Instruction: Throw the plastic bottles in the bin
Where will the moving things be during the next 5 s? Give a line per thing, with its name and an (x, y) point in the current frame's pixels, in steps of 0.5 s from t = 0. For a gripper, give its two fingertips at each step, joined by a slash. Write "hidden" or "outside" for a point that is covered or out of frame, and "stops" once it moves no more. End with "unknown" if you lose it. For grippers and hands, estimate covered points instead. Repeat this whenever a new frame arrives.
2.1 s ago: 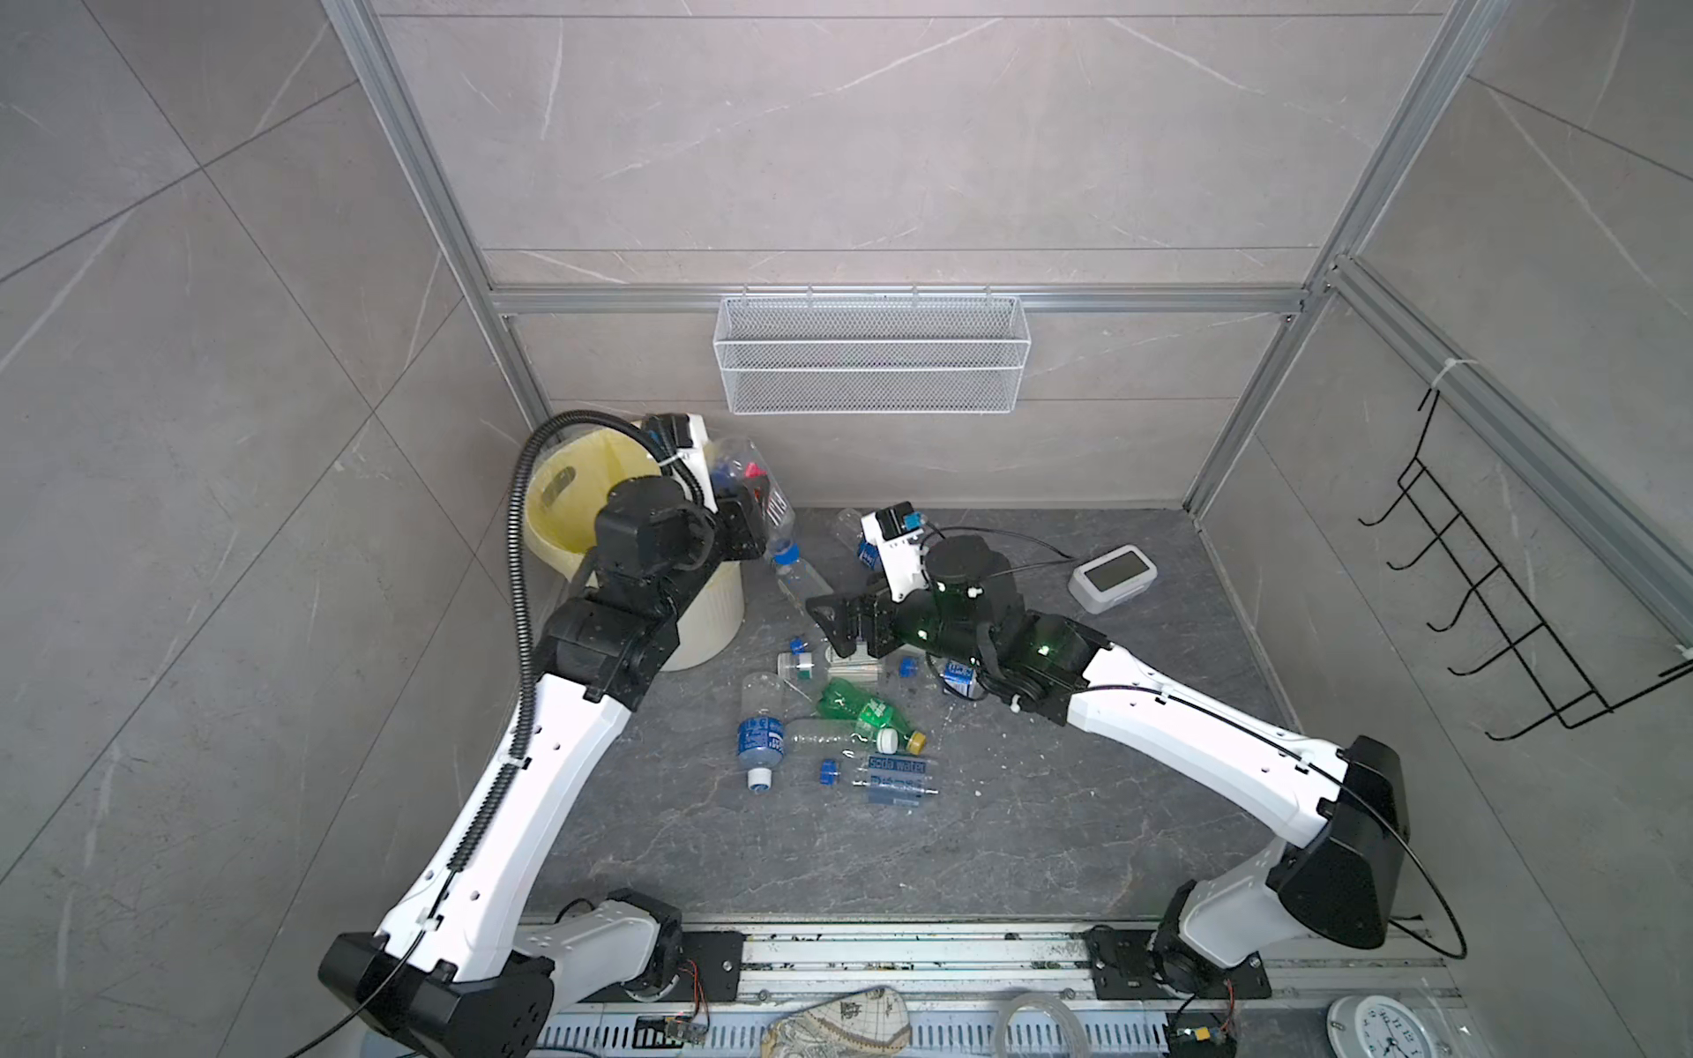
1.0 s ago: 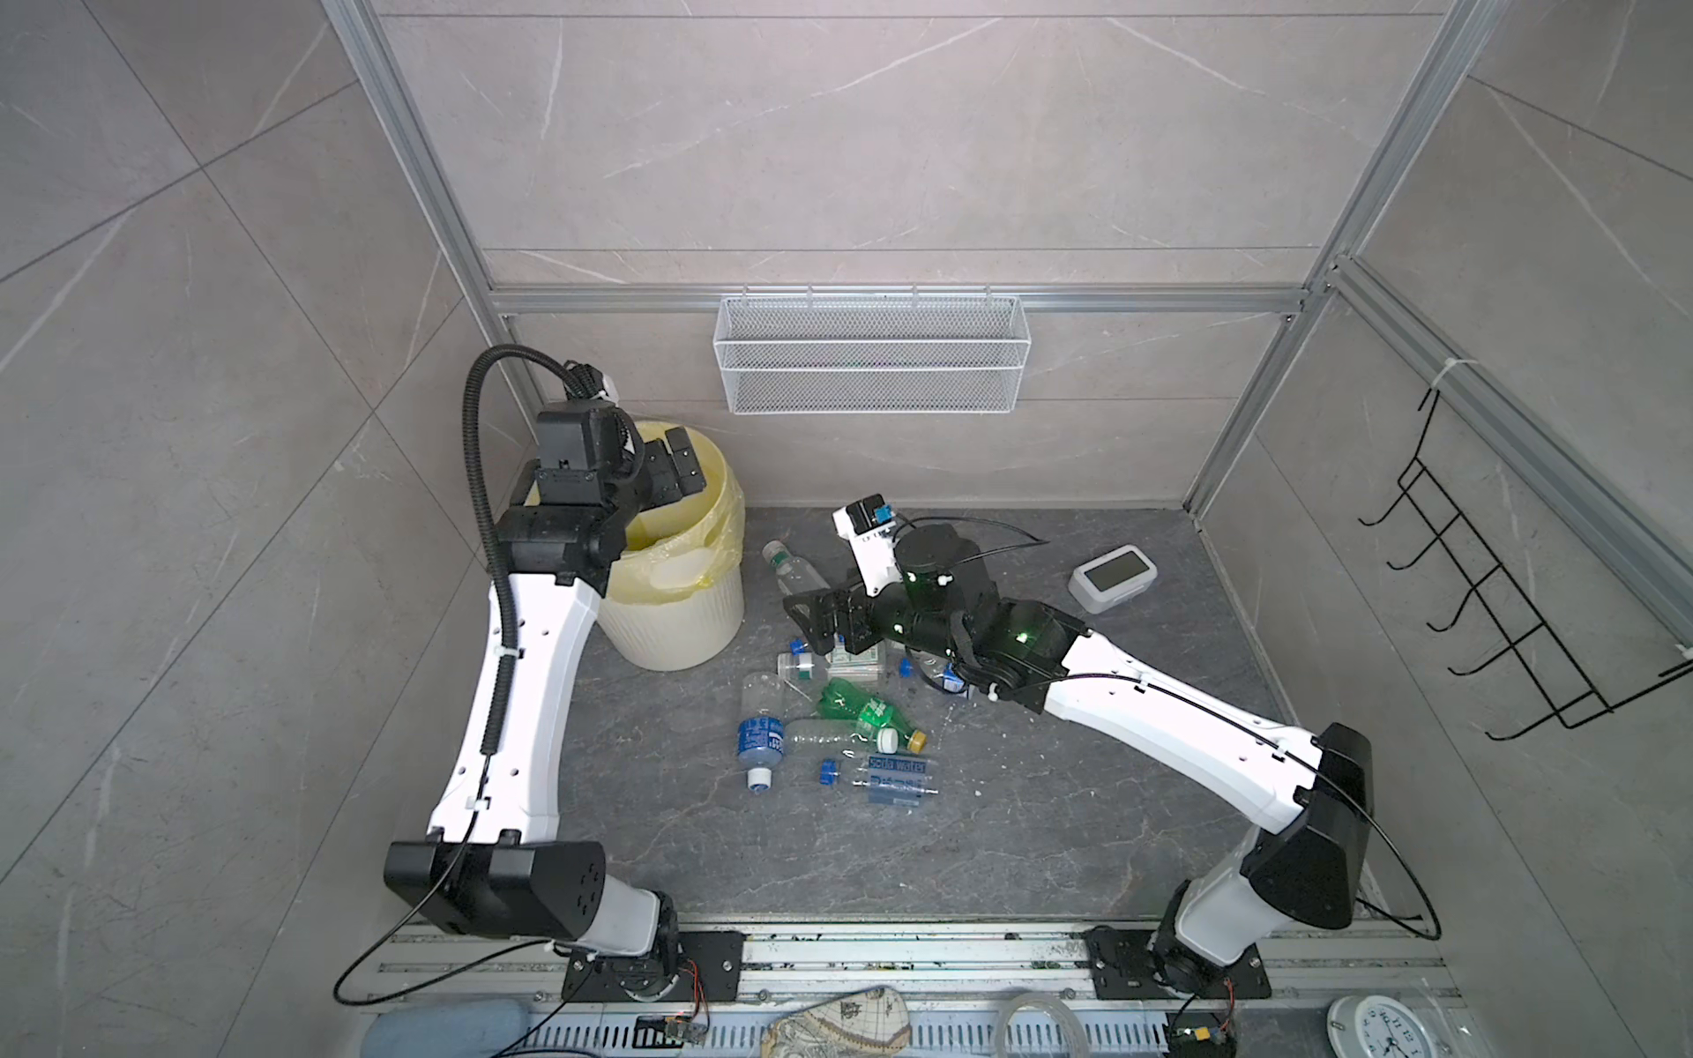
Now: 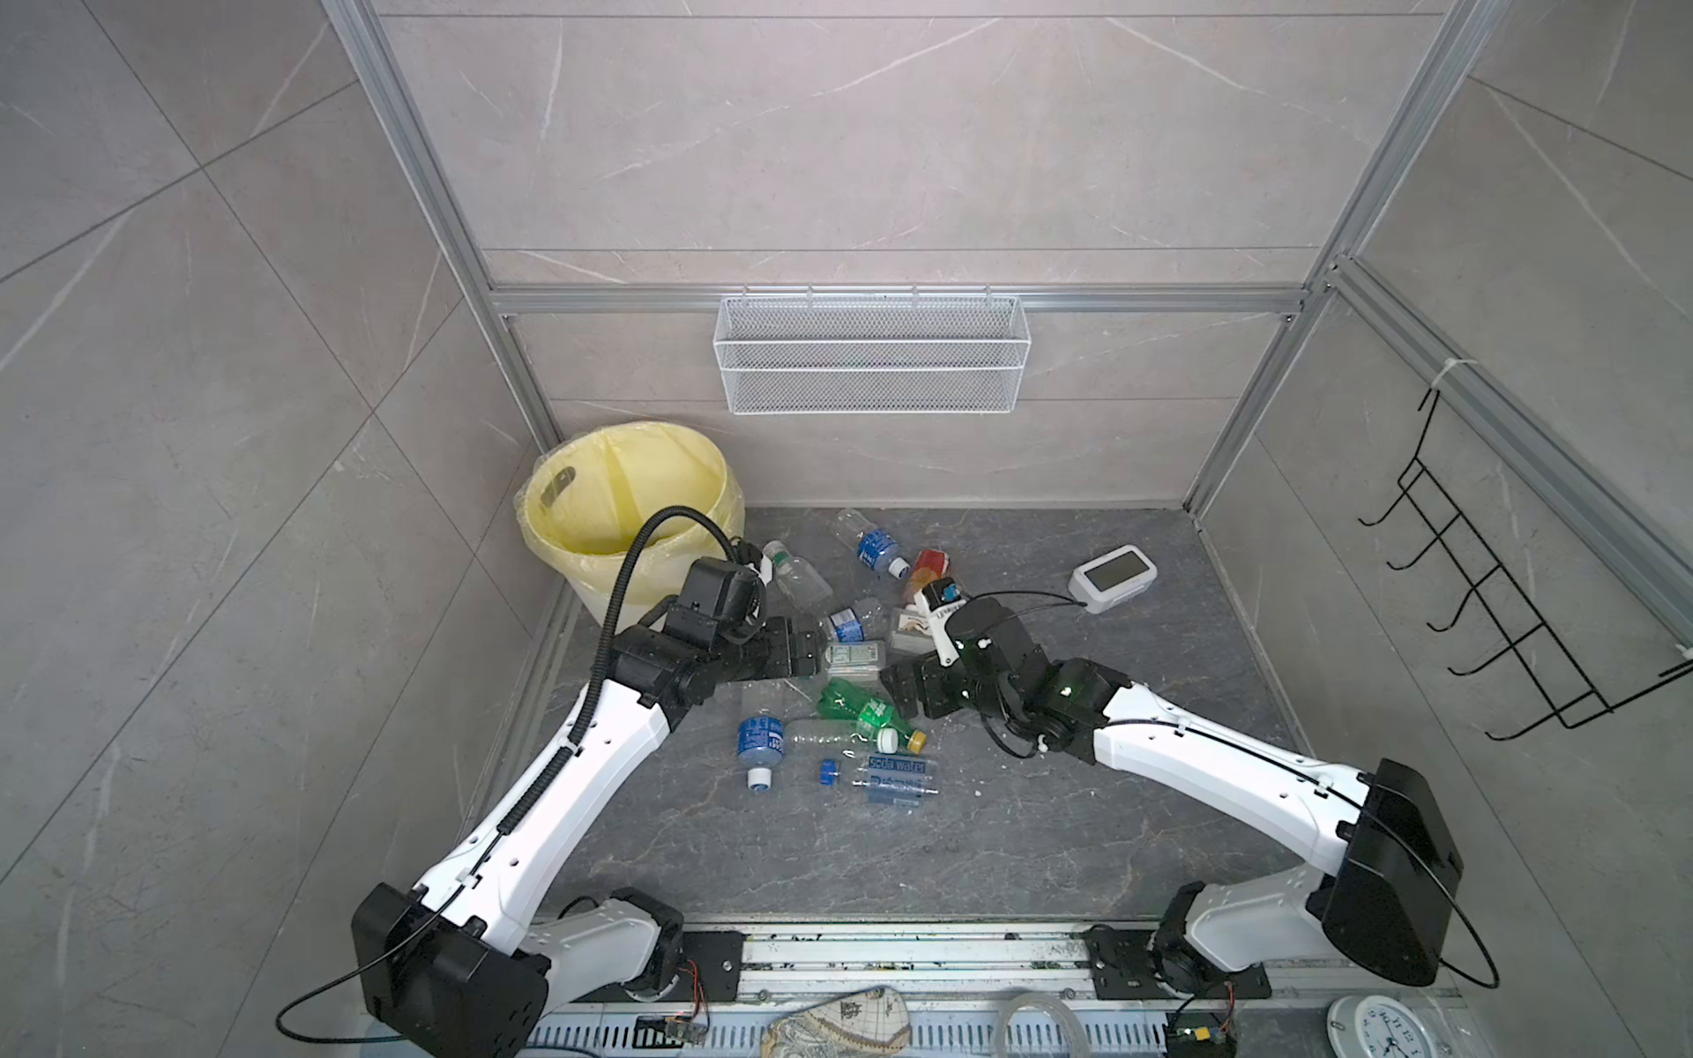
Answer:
clear bottle with blue cap: (878, 778) (878, 778) (878, 778) (876, 778) (873, 775) (876, 772) (884, 770) (881, 751) (870, 690) (860, 673) (851, 669)
unlabeled clear bottle with white cap: (839, 738) (839, 738) (839, 738) (839, 735) (841, 725) (854, 712) stops
green bottle with yellow cap: (868, 712) (868, 712) (868, 712) (868, 712) (873, 704) (886, 693) (899, 688) (899, 688) (902, 693) hidden hidden
right gripper: (881, 674)/(902, 717) (896, 749)/(920, 792) (885, 783)/(908, 824) (876, 793)/(899, 833) (876, 801)/(902, 841) (878, 801)/(907, 841) (886, 791)/(918, 833) (886, 775)/(920, 820) (870, 714)/(902, 759) (853, 695)/(885, 739) (837, 690)/(867, 733)

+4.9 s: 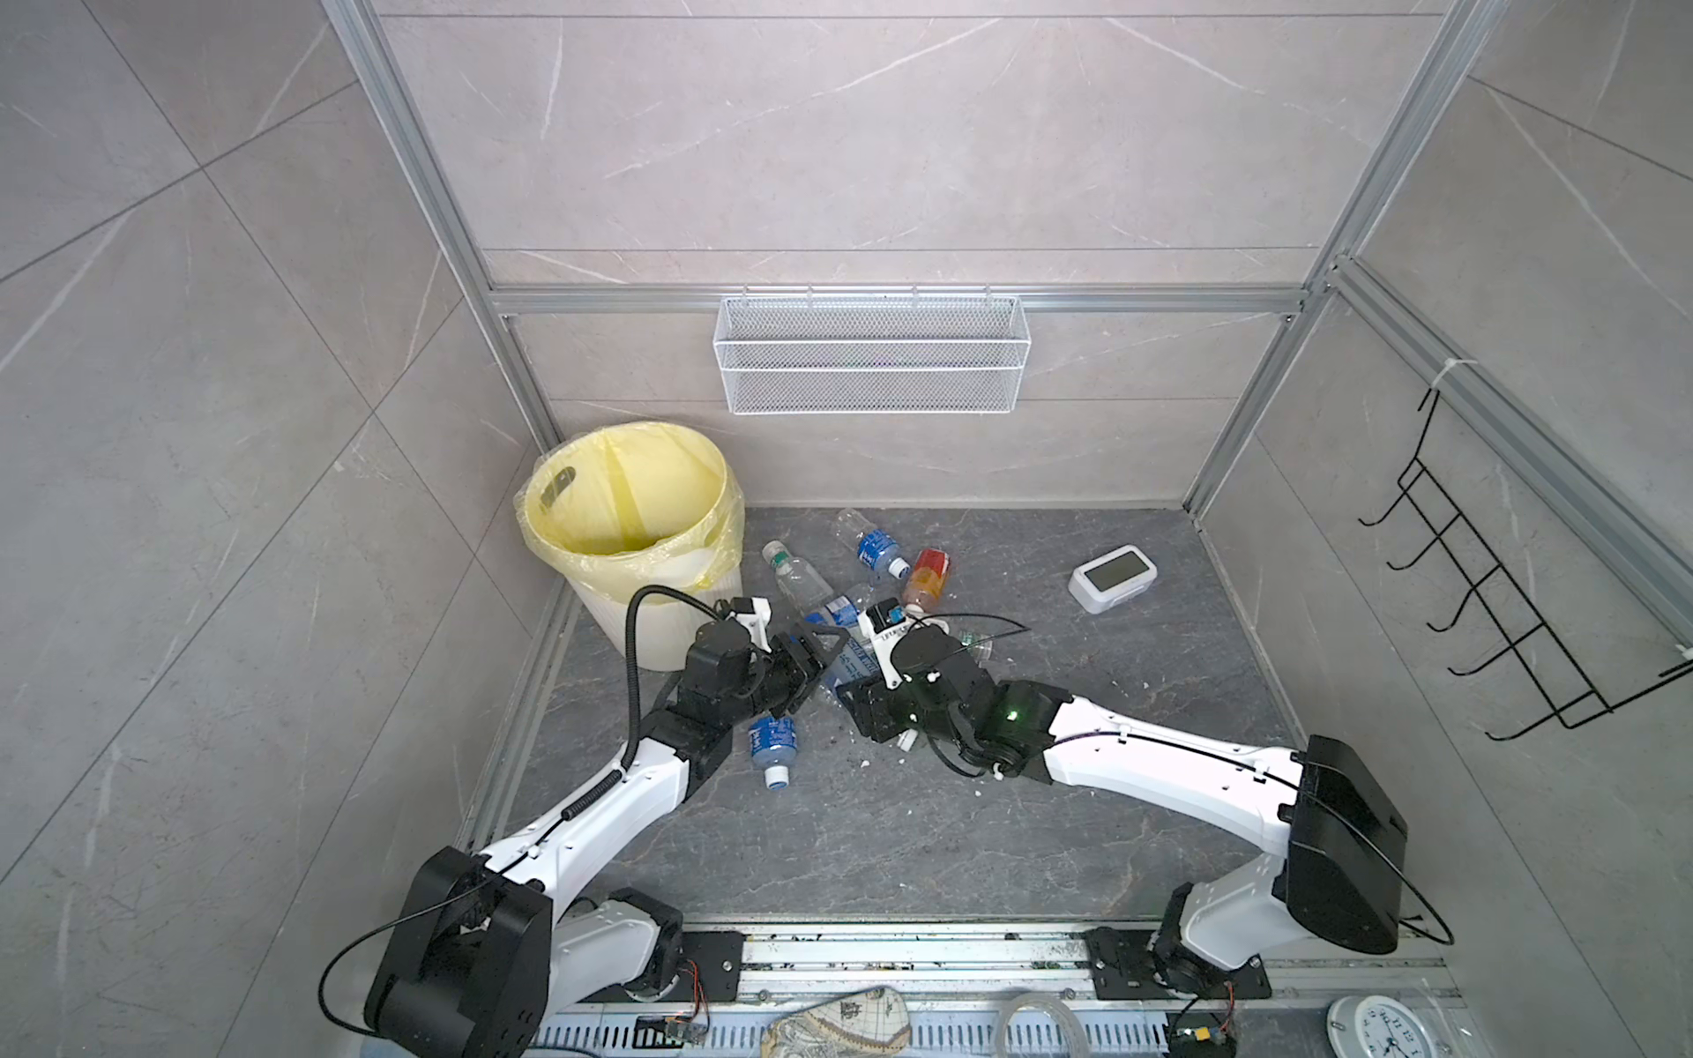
clear bottle with blue cap: (852, 669) (846, 667) (844, 667) (839, 664) (831, 664) (763, 565) (709, 487) hidden hidden (643, 540) (643, 540)
left gripper: (815, 635)/(825, 669) (809, 635)/(823, 672) (807, 632)/(823, 669) (804, 630)/(820, 667) (799, 632)/(815, 664) (740, 538)/(762, 585) (684, 459)/(712, 516) (639, 442)/(672, 489) (676, 498)/(703, 542) (734, 572)/(752, 615) (722, 624)/(747, 657)
right gripper: (839, 690)/(868, 733) (833, 688)/(865, 733) (828, 688)/(860, 733) (825, 688)/(857, 733) (820, 690)/(849, 735) (807, 649)/(839, 700) (795, 618)/(829, 673) (787, 625)/(824, 681) (788, 648)/(818, 700) (790, 674)/(813, 723) (776, 713)/(794, 759)

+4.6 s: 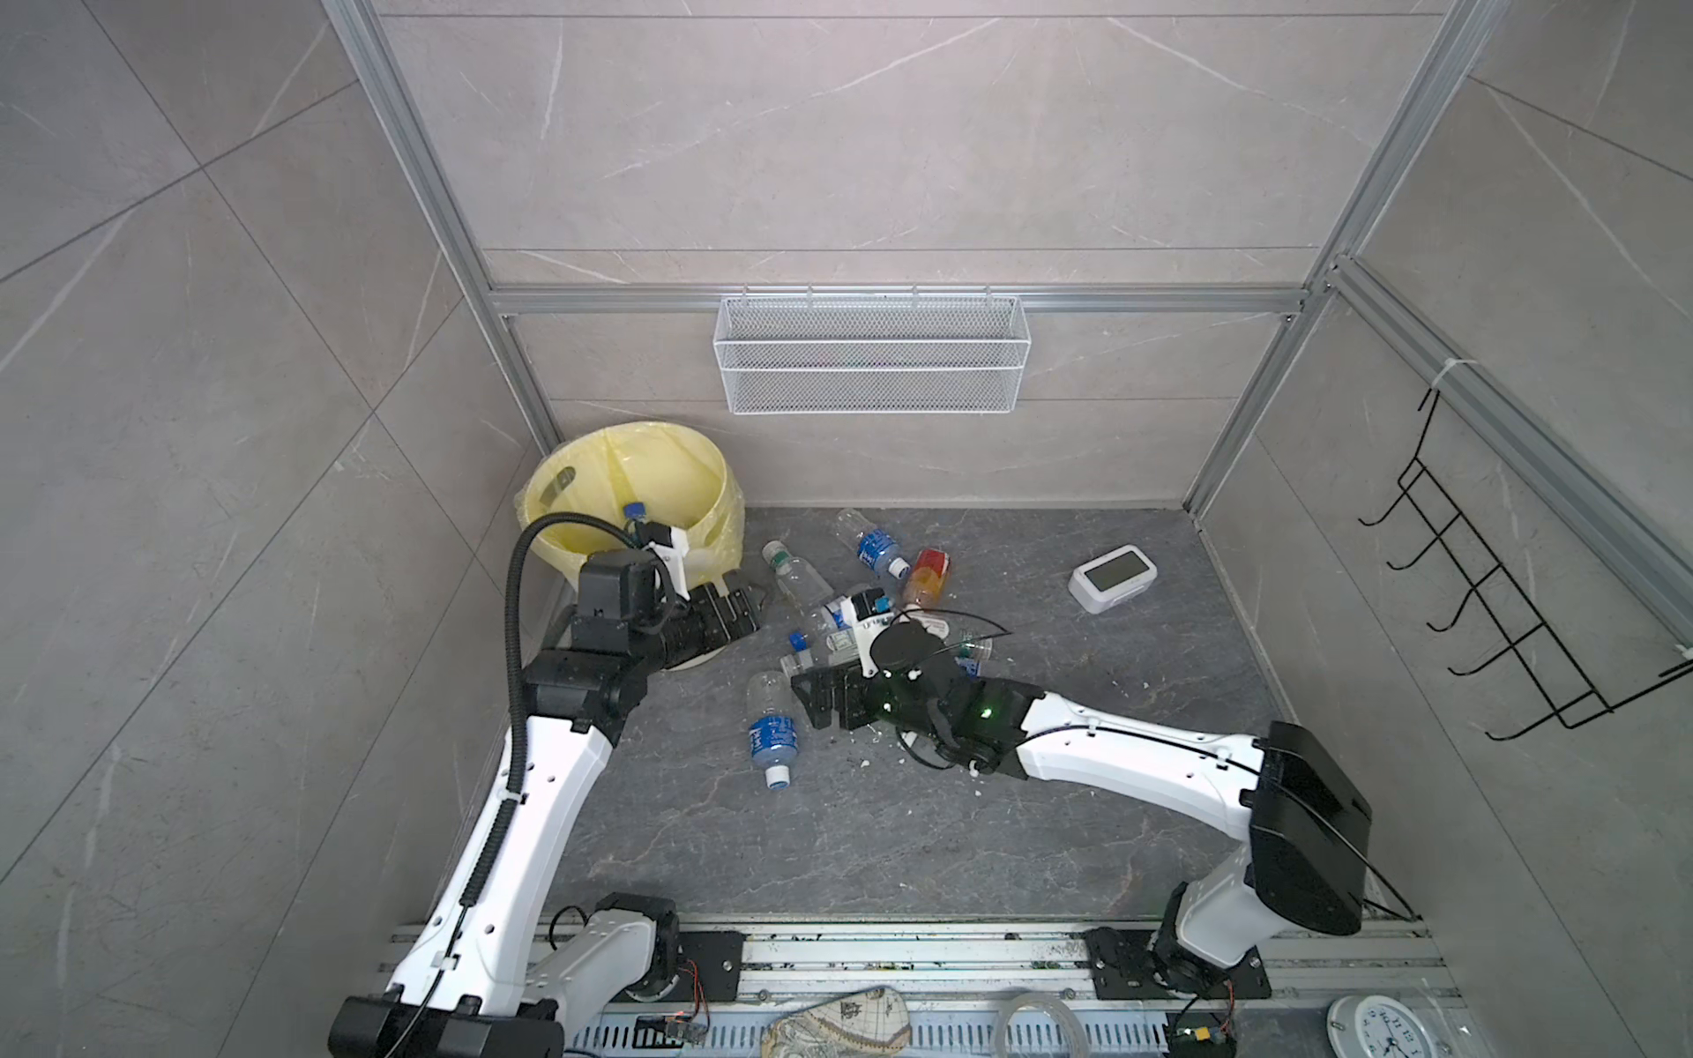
blue-label bottle with white cap: (772, 730) (772, 730) (772, 730) (772, 730) (771, 729) (770, 728) (770, 728) (766, 730) (749, 730) (741, 727) (733, 725)
left gripper: (746, 587)/(762, 630) (716, 633)/(744, 664) (698, 660)/(734, 683) stops
right gripper: (791, 680)/(812, 727) (773, 721)/(789, 767) (757, 747)/(770, 792) (749, 749)/(763, 793) (751, 749)/(766, 791) (753, 749)/(768, 789) (755, 751)/(774, 793) (758, 760)/(789, 801) (742, 762)/(779, 801) (733, 760)/(771, 800) (724, 760)/(764, 799)

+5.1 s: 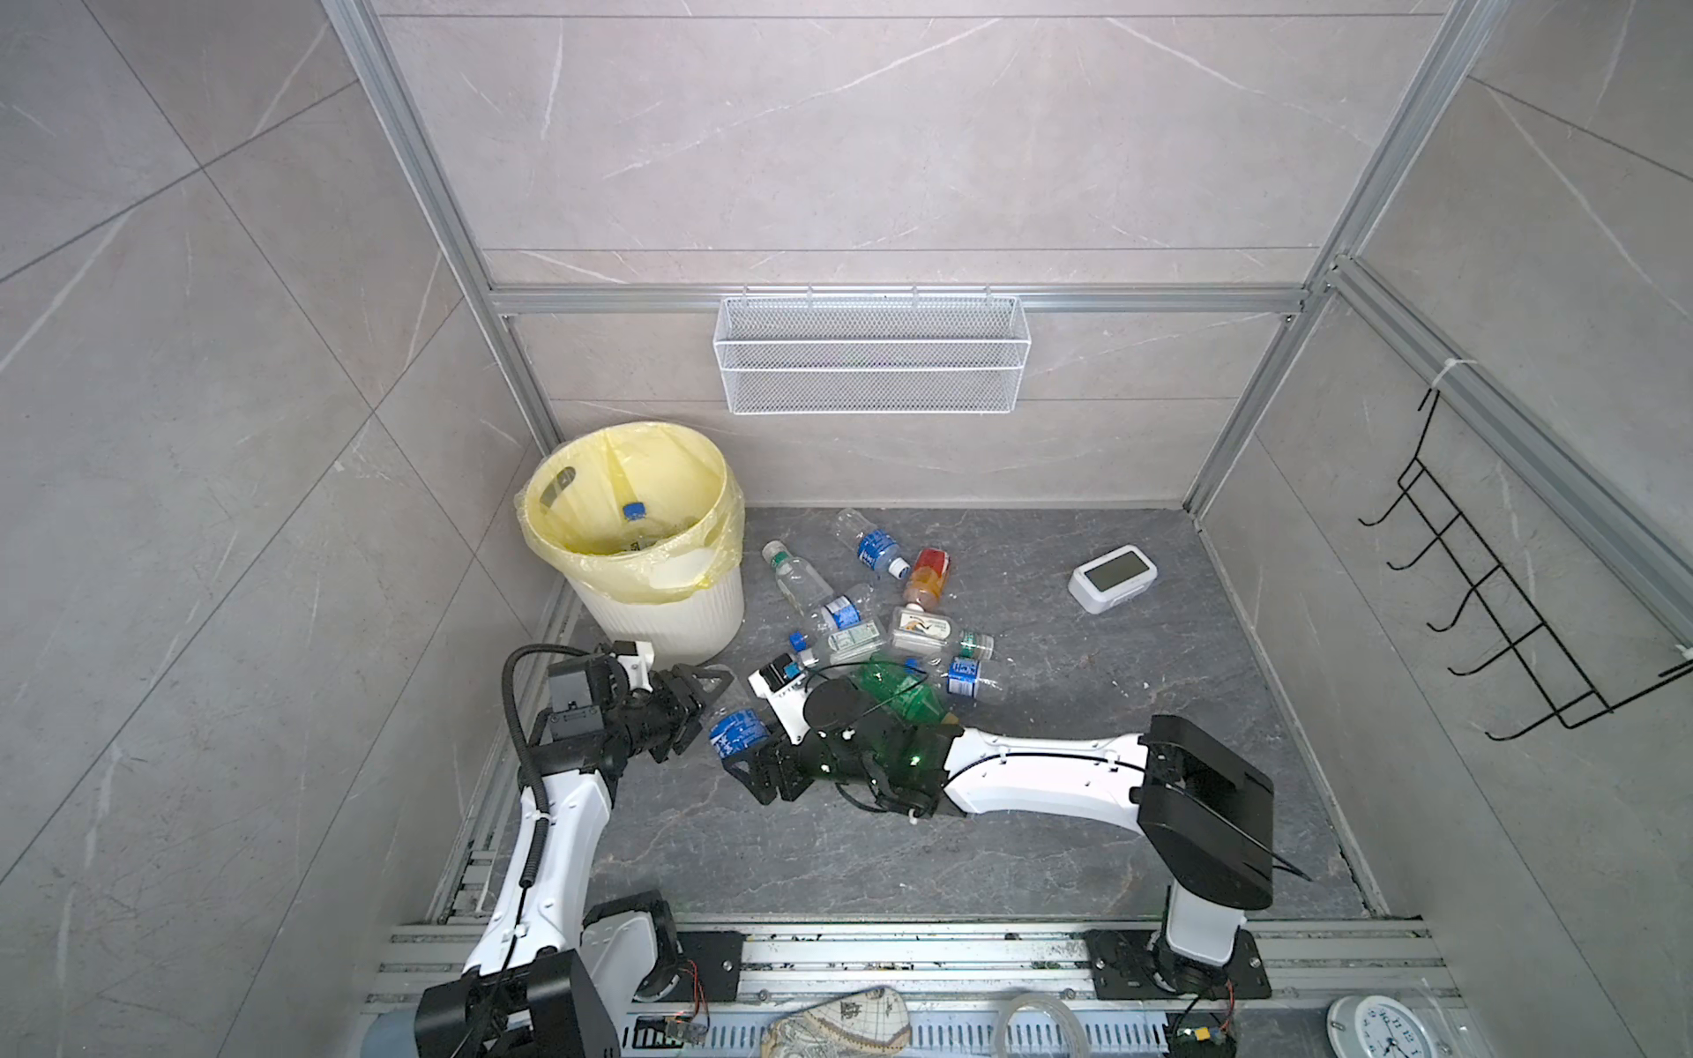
blue-label bottle with white cap: (733, 725) (714, 714) (686, 678) (621, 538) hidden hidden hidden hidden hidden hidden hidden
left gripper: (688, 667)/(730, 680) (673, 655)/(708, 669) (648, 616)/(676, 637) (582, 469)/(607, 518) (586, 414)/(624, 458) (684, 462)/(712, 504) (759, 548)/(774, 587) (786, 622)/(799, 653) (791, 637)/(806, 664) (786, 652)/(804, 681) (778, 668)/(800, 696)
right gripper: (722, 762)/(762, 801) (771, 707)/(800, 753) (803, 657)/(825, 708) (771, 623)/(797, 676) (766, 634)/(794, 685) (797, 654)/(822, 703) (827, 681)/(847, 726) (843, 713)/(862, 754) (842, 726)/(861, 765) (840, 740)/(860, 779) (839, 743)/(861, 782)

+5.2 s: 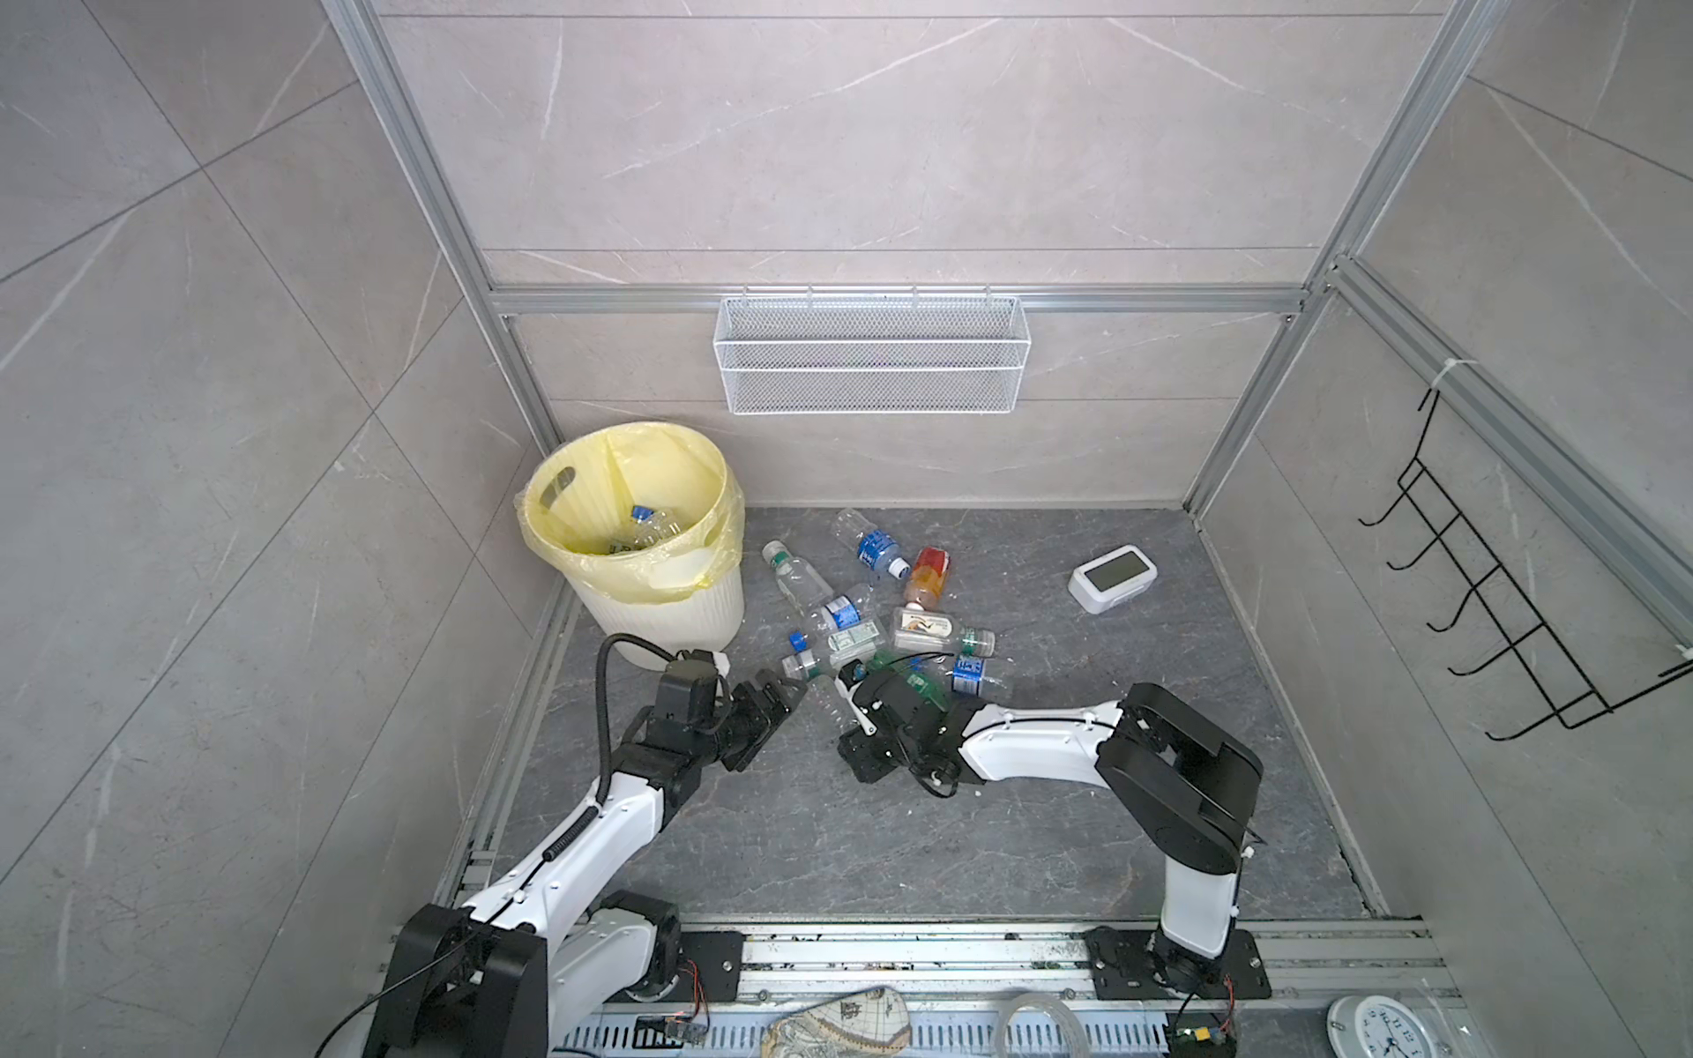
unlabeled clear bottle with white cap: (841, 712) (838, 712) (835, 712) (829, 710) (800, 687) (731, 599) (651, 484) (611, 496) (608, 526) stops
left gripper: (775, 672)/(799, 698) (785, 674)/(805, 702) (795, 676)/(811, 706) (799, 677)/(812, 709) (769, 645)/(787, 682) (718, 553)/(739, 610) (656, 439)/(685, 518) (624, 380)/(650, 434) (648, 404)/(676, 461) (797, 556)/(807, 597) (842, 612)/(847, 651)
right gripper: (839, 741)/(862, 780) (835, 745)/(864, 783) (830, 749)/(866, 786) (824, 755)/(864, 791) (809, 737)/(849, 778) (773, 654)/(809, 705) (735, 592)/(775, 651) (733, 620)/(778, 673) (768, 641)/(804, 692) (856, 675)/(877, 717) (884, 685)/(900, 726)

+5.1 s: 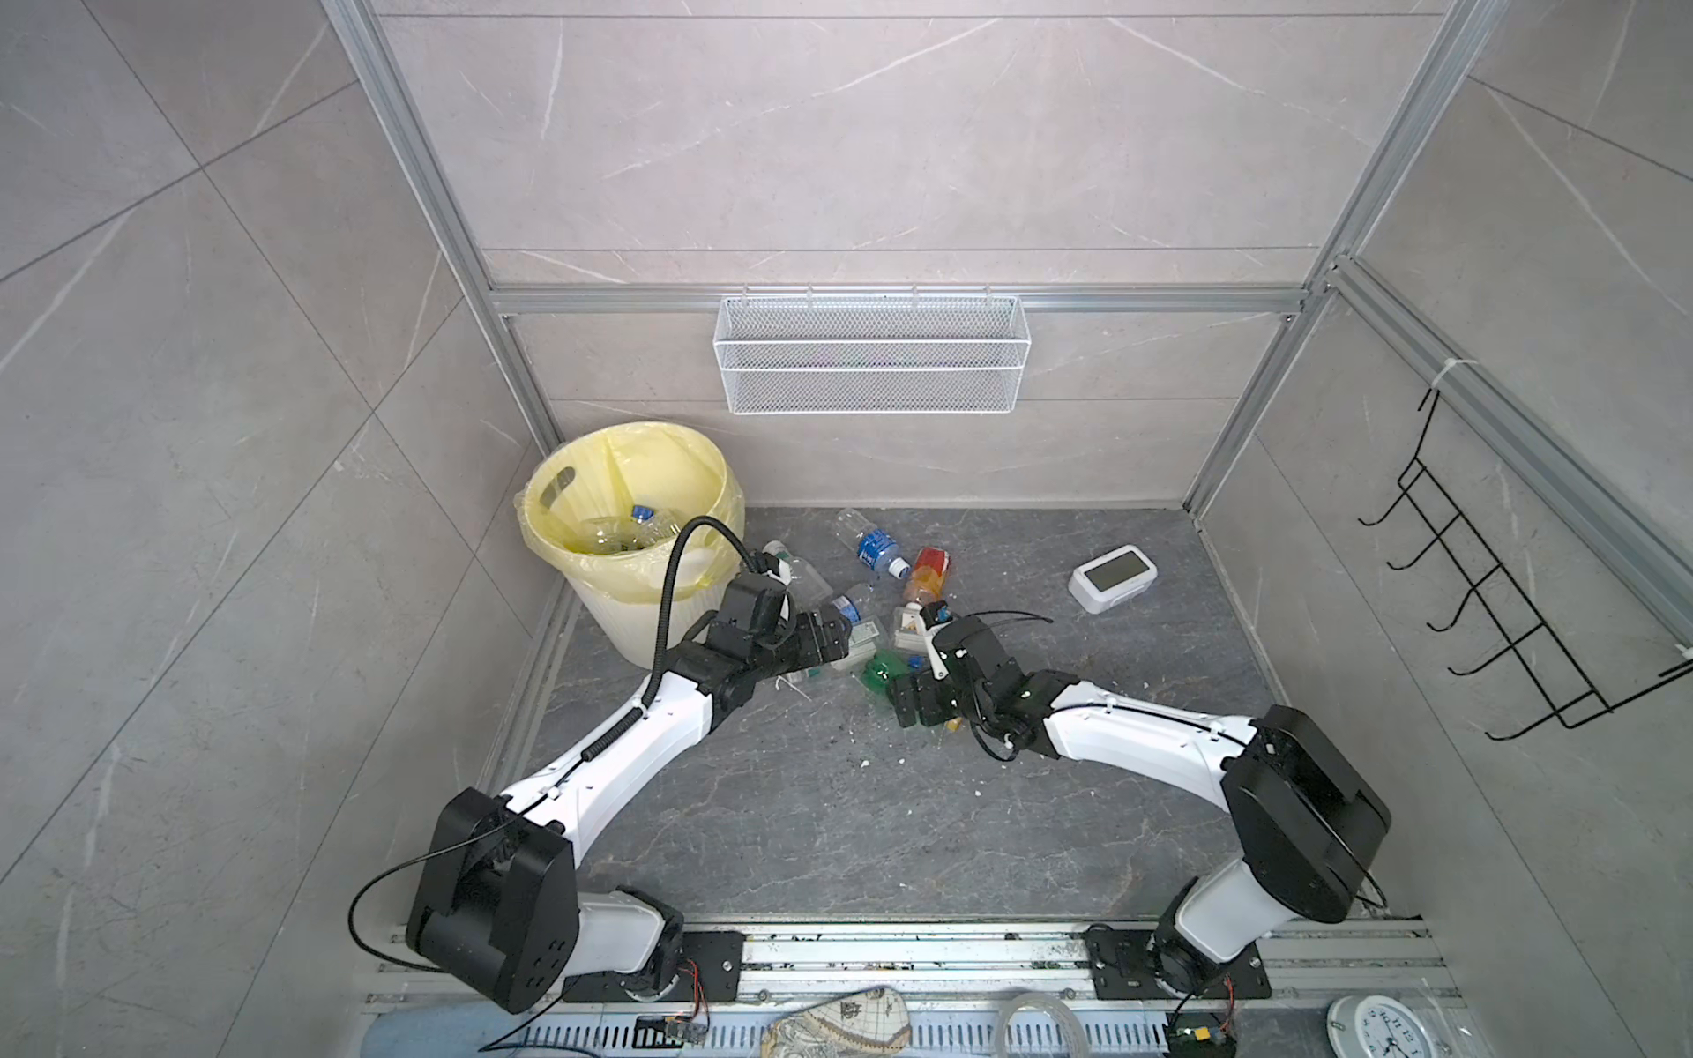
green bottle with yellow cap: (907, 690) (902, 690) (894, 694) (884, 700) (874, 706) (870, 709) (875, 701) (880, 691) stops
left gripper: (844, 616)/(849, 656) (844, 616)/(849, 656) (843, 615)/(849, 654) (841, 612)/(848, 650) (839, 609)/(847, 647) (834, 605)/(843, 642) (826, 603)/(836, 640) (830, 607)/(840, 644) (843, 614)/(851, 651) (866, 634)/(861, 669) (878, 643)/(868, 677)
right gripper: (886, 685)/(902, 727) (882, 695)/(900, 735) (876, 703)/(896, 742) (868, 711)/(889, 748) (860, 719)/(883, 754) (857, 722)/(881, 756) (862, 719)/(889, 755) (867, 713)/(897, 751) stops

